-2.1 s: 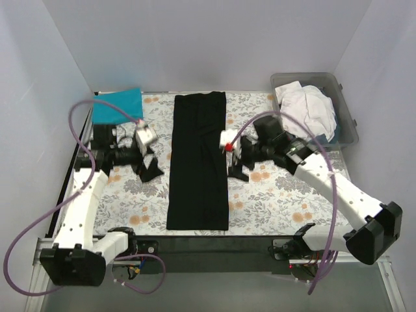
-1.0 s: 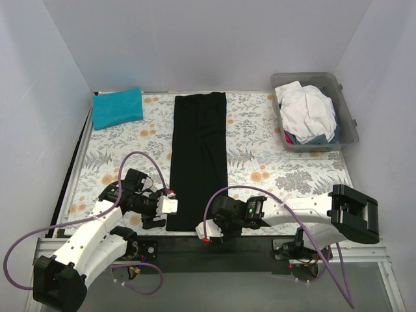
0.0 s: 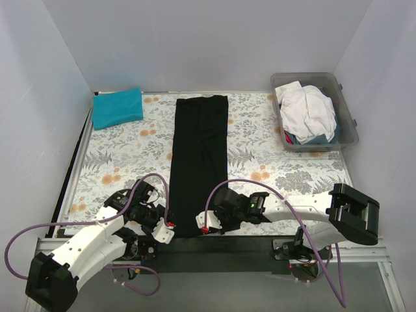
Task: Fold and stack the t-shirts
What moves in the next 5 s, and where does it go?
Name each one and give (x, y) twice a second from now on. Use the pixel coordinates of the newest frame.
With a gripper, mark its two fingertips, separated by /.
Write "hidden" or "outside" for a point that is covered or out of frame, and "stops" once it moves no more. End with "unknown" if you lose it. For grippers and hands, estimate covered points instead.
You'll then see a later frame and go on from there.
black t-shirt: (199, 166) (200, 164) (201, 161) (202, 153) (202, 146) (203, 142) (203, 138) (202, 138) (202, 138) (202, 138) (200, 143)
robot's left gripper: (171, 219)/(164, 231) (173, 230)/(167, 237) (179, 219)/(178, 221) (180, 180)/(180, 182) (180, 155)/(180, 157) (180, 142)/(180, 144) (177, 132)/(180, 141) (178, 154)/(180, 161) (180, 173)/(181, 183) (180, 177)/(180, 182) (180, 176)/(180, 177)
robot's right gripper: (221, 227)/(221, 227) (221, 227)/(221, 227) (225, 223)/(225, 223) (224, 189)/(224, 189) (224, 160)/(224, 160) (221, 143)/(221, 143) (222, 143)/(222, 129) (223, 162)/(222, 154) (227, 184)/(226, 176) (225, 177)/(225, 177) (228, 176)/(228, 176)

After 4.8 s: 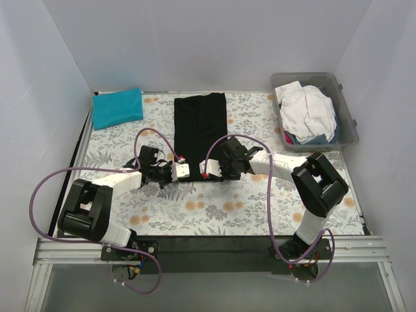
black t-shirt: (202, 138) (200, 149) (200, 160) (200, 165) (200, 173) (201, 183) (202, 194) (202, 197) (202, 195) (201, 192) (200, 189)
robot's left gripper: (180, 179)/(180, 181) (177, 184)/(177, 185) (175, 154)/(175, 156) (178, 154)/(178, 154) (178, 186)/(179, 189) (191, 178)/(192, 189) (198, 184)/(200, 193) (201, 189)/(202, 191) (202, 175)/(202, 176) (198, 165)/(198, 166) (199, 163)/(199, 164)
robot's right gripper: (225, 177)/(225, 177) (229, 181)/(229, 181) (221, 153)/(221, 153) (220, 154)/(220, 154) (224, 190)/(224, 187) (209, 164)/(210, 161) (198, 168)/(200, 167) (198, 174)/(200, 173) (199, 174)/(200, 174) (199, 175)/(200, 174) (196, 164)/(198, 163)

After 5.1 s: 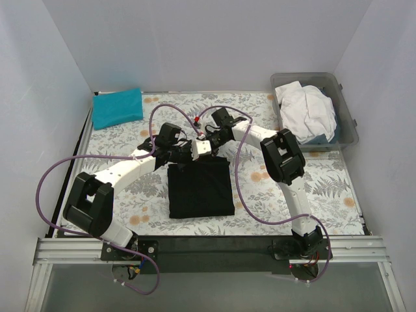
black t-shirt: (200, 189) (200, 185) (200, 182) (200, 179) (200, 177) (200, 177) (195, 166) (195, 165) (196, 166) (196, 166) (199, 162)
robot's left gripper: (199, 163)/(199, 164) (198, 156)/(199, 158) (196, 153)/(197, 154) (197, 152)/(197, 153) (182, 130)/(193, 142) (189, 164)/(198, 159) (181, 146)/(187, 137) (186, 178)/(191, 167) (177, 179)/(184, 168) (183, 190)/(189, 181) (159, 164)/(165, 153)
robot's right gripper: (196, 165)/(198, 163) (198, 172)/(198, 172) (196, 167)/(199, 164) (204, 144)/(214, 137) (216, 130)/(225, 123) (200, 159)/(207, 161) (211, 138)/(218, 140) (192, 175)/(198, 175) (206, 175)/(213, 179) (196, 183)/(202, 182) (212, 166)/(218, 170)

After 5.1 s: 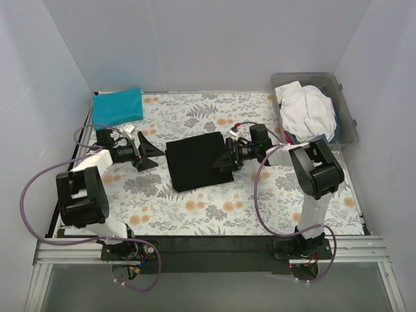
black t-shirt: (199, 162) (199, 162) (199, 162) (198, 162) (198, 161) (195, 160) (191, 160) (190, 160) (183, 153) (172, 132) (156, 108)
robot's left gripper: (159, 164)/(165, 153) (145, 163)/(152, 147) (142, 168)/(149, 151) (143, 177)/(150, 158) (151, 182)/(158, 163) (163, 172)/(169, 154) (168, 163)/(173, 149) (167, 158)/(172, 149) (166, 146)/(167, 145) (158, 116)/(159, 115) (148, 89)/(149, 89)
robot's right gripper: (212, 166)/(218, 170) (174, 179)/(177, 169) (182, 194)/(183, 185) (178, 190)/(179, 186) (176, 182)/(176, 182) (172, 176)/(172, 176) (165, 165)/(165, 165) (165, 167)/(165, 167) (167, 171)/(173, 158) (195, 160)/(204, 147) (197, 163)/(205, 150)

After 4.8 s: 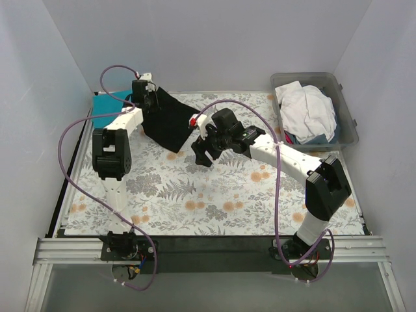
black t-shirt: (166, 120) (146, 97) (133, 90) (128, 90) (122, 95) (119, 106) stops
robot's left gripper: (155, 105)/(157, 105) (139, 79)/(140, 79) (130, 73)/(131, 73) (124, 74)/(125, 74) (109, 79)/(110, 78) (103, 105)/(104, 105) (86, 95)/(104, 94) (81, 90)/(88, 88) (98, 124)/(100, 123) (76, 100)/(95, 93) (126, 109)/(146, 110)
robot's right gripper: (196, 162)/(204, 149) (197, 163)/(205, 150) (198, 164)/(205, 151) (197, 165)/(205, 151) (197, 165)/(205, 152) (196, 168)/(204, 155) (197, 169)/(205, 156) (197, 171)/(205, 158) (203, 173)/(211, 161) (212, 162)/(222, 149) (263, 153)/(279, 146)

